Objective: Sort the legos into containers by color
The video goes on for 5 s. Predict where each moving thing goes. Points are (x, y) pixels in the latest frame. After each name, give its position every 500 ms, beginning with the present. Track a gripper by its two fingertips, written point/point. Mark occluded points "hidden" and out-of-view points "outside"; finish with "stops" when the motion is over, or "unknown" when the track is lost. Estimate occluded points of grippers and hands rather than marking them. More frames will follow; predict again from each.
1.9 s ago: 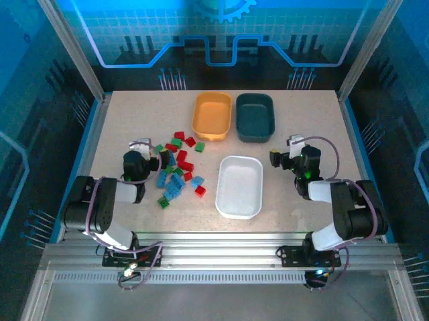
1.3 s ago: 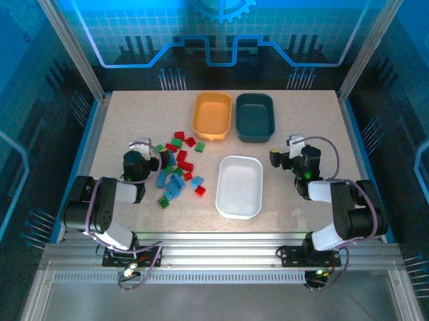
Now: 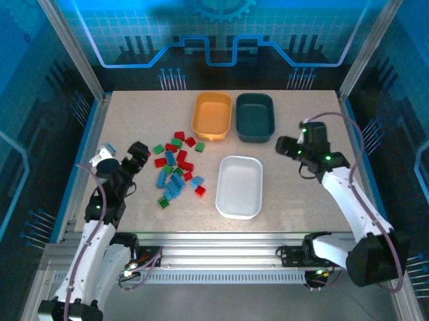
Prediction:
white container: (239, 187) (239, 187) (242, 187) (271, 136) (300, 112) (296, 122) (293, 119) (291, 119) (287, 120) stops
robot's left gripper: (128, 159)/(141, 144) (147, 178)/(158, 165) (150, 180)/(161, 167) (159, 180)/(171, 169) (165, 166)/(178, 157) (166, 162)/(180, 154) (167, 162)/(181, 154) (170, 162)/(184, 154) (170, 161)/(184, 153) (160, 164)/(176, 154) (147, 187)/(165, 173)
robot's right gripper: (281, 143)/(299, 148) (258, 187)/(270, 187) (261, 187)/(262, 187) (292, 139)/(293, 140) (320, 115)/(322, 115) (316, 127)/(317, 127) (310, 122)/(311, 122) (306, 122)/(308, 123) (299, 123)/(302, 123) (298, 125)/(310, 129) (266, 145)/(282, 146)

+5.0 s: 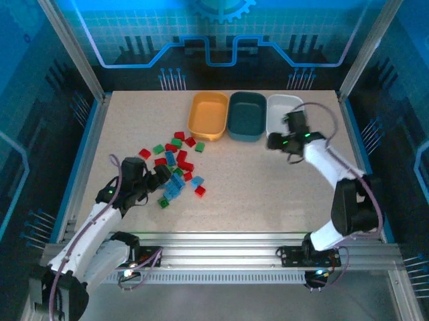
small red brick: (200, 191) (200, 191) hidden hidden (225, 166) (248, 147) (271, 129) (276, 125) stops
robot's left gripper: (148, 186)/(166, 172) (152, 193)/(167, 177) (153, 191)/(167, 175) (153, 190)/(168, 174) (172, 184)/(185, 171) (203, 180)/(217, 172) (205, 175)/(221, 167) (156, 168)/(169, 154) (146, 187)/(157, 169) (148, 188)/(159, 170) (150, 186)/(160, 168)
robot's right gripper: (271, 143)/(288, 145) (202, 199)/(214, 186) (199, 199)/(207, 189) (202, 194)/(206, 190) (232, 162)/(237, 159) (284, 122)/(289, 122) (281, 118)/(293, 119) (210, 162)/(226, 153) (191, 192)/(202, 179) (191, 185)/(199, 176) (196, 183)/(203, 175)

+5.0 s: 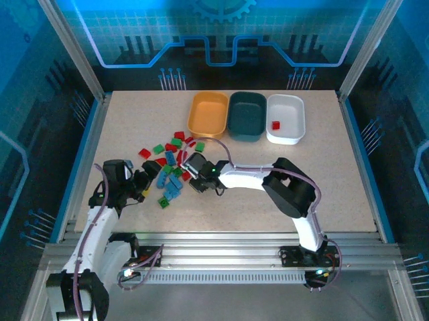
robot's left gripper: (150, 186)/(160, 168) (167, 187)/(180, 172) (166, 184)/(184, 172) (156, 185)/(174, 174) (158, 208)/(172, 199) (158, 210)/(169, 203) (155, 207)/(164, 202) (155, 207)/(161, 204) (158, 181)/(165, 178) (201, 122)/(208, 120) (201, 118)/(216, 113)
robot's right gripper: (196, 183)/(203, 175) (218, 148)/(226, 143) (243, 122)/(253, 120) (243, 121)/(257, 119) (239, 139)/(253, 137) (240, 144)/(254, 142) (241, 144)/(256, 142) (244, 147)/(258, 146) (245, 149)/(259, 147) (258, 158)/(272, 159) (262, 159)/(277, 160)

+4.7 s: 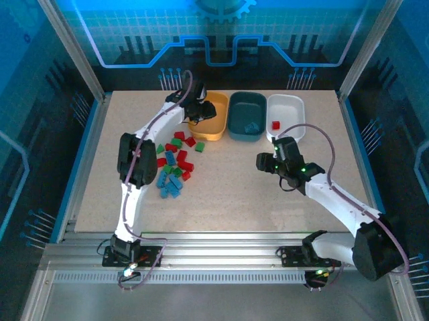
small red brick: (186, 176) (186, 176) (186, 176) hidden hidden hidden hidden hidden hidden hidden (273, 119)
robot's left gripper: (206, 116)/(212, 114) (199, 115)/(217, 109) (148, 148)/(166, 136) (140, 195)/(154, 177) (143, 197)/(156, 180) (143, 198)/(156, 180) (152, 194)/(164, 178) (176, 194)/(192, 184) (173, 185)/(191, 175) (161, 190)/(180, 180) (160, 191)/(170, 186)
robot's right gripper: (261, 158)/(275, 159) (263, 159)/(279, 160) (235, 166)/(250, 162) (182, 177)/(195, 168) (186, 176)/(197, 169) (187, 176)/(193, 172) (199, 168)/(206, 164) (267, 121)/(274, 121) (277, 120)/(285, 122) (276, 128)/(287, 131) (255, 149)/(267, 151)

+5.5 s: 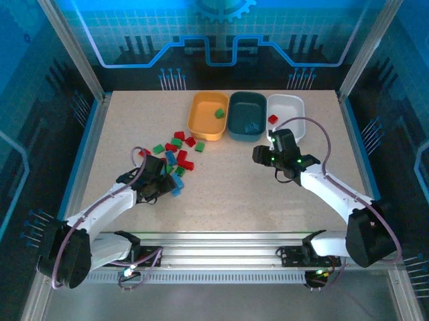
robot's left gripper: (156, 192)/(169, 185) (158, 194)/(168, 189) (160, 188)/(165, 186) (184, 158)/(189, 156) (242, 114)/(246, 113) (240, 119)/(253, 114) (166, 125)/(179, 113) (150, 155)/(161, 145) (154, 151)/(166, 142) (155, 153)/(165, 147) (154, 149)/(162, 145)
robot's right gripper: (256, 152)/(268, 154) (254, 156)/(266, 157) (252, 157)/(264, 157) (264, 158)/(277, 159) (280, 164)/(293, 168) (279, 163)/(292, 167) (274, 163)/(287, 167) stops

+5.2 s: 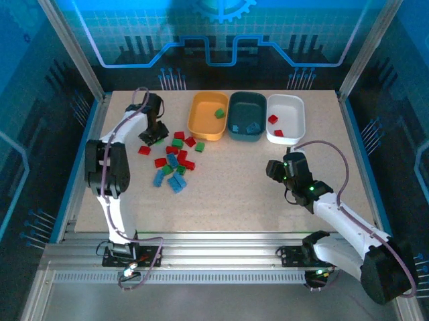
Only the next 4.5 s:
small green brick: (158, 140) (189, 128) (214, 119) (217, 123) stops
long red brick: (187, 165) (187, 165) (187, 165) (187, 165) (187, 165) (187, 165) (189, 164) (201, 153) (261, 126) (274, 124)
robot's left gripper: (154, 143)/(162, 138) (204, 118)/(211, 115) (203, 115)/(221, 108) (170, 131)/(189, 123) (143, 192)/(157, 175) (147, 201)/(161, 183) (147, 203)/(161, 186) (150, 198)/(163, 181) (173, 167)/(188, 153) (176, 155)/(193, 143)
robot's right gripper: (272, 164)/(285, 167) (272, 164)/(285, 167) (271, 164)/(285, 168) (260, 161)/(275, 160) (204, 158)/(214, 151) (193, 169)/(200, 161) (190, 169)/(193, 166) (202, 170)/(205, 166) (275, 123)/(280, 123) (274, 127)/(285, 128)

